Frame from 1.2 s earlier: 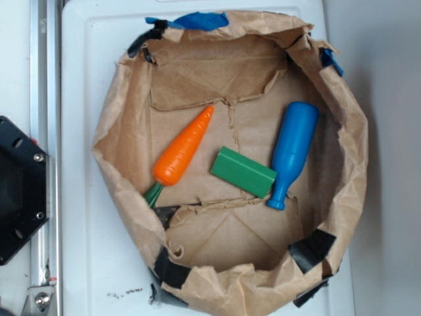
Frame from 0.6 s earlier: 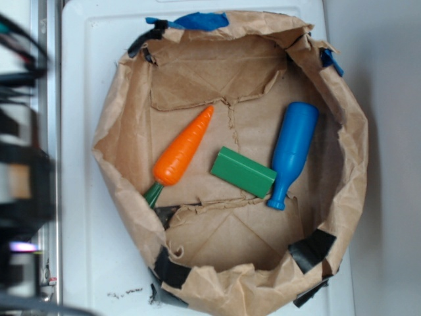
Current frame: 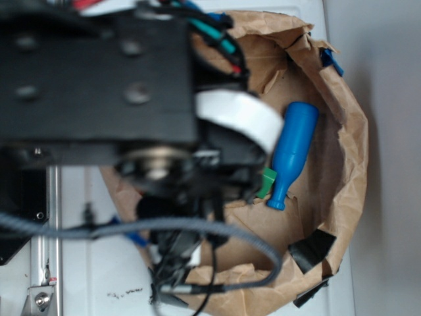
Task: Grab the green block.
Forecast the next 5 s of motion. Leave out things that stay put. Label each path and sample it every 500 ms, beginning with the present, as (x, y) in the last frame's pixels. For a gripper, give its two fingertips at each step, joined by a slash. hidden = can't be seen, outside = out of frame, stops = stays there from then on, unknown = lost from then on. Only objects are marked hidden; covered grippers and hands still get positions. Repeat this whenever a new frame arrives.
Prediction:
green block: (243, 172) (243, 172) (243, 172) (243, 172) (243, 172) (243, 172) (243, 173) (244, 173) (245, 173) (233, 170) (204, 147)
robot's right gripper: (180, 140)/(180, 222) (237, 105)/(229, 172) (250, 109)/(242, 169) (253, 130)/(246, 188) (253, 130)/(246, 188) (251, 134)/(243, 190) (251, 131)/(243, 186) (250, 141)/(244, 183) (249, 147)/(245, 179) (237, 142)/(235, 174) (202, 112)/(212, 150)

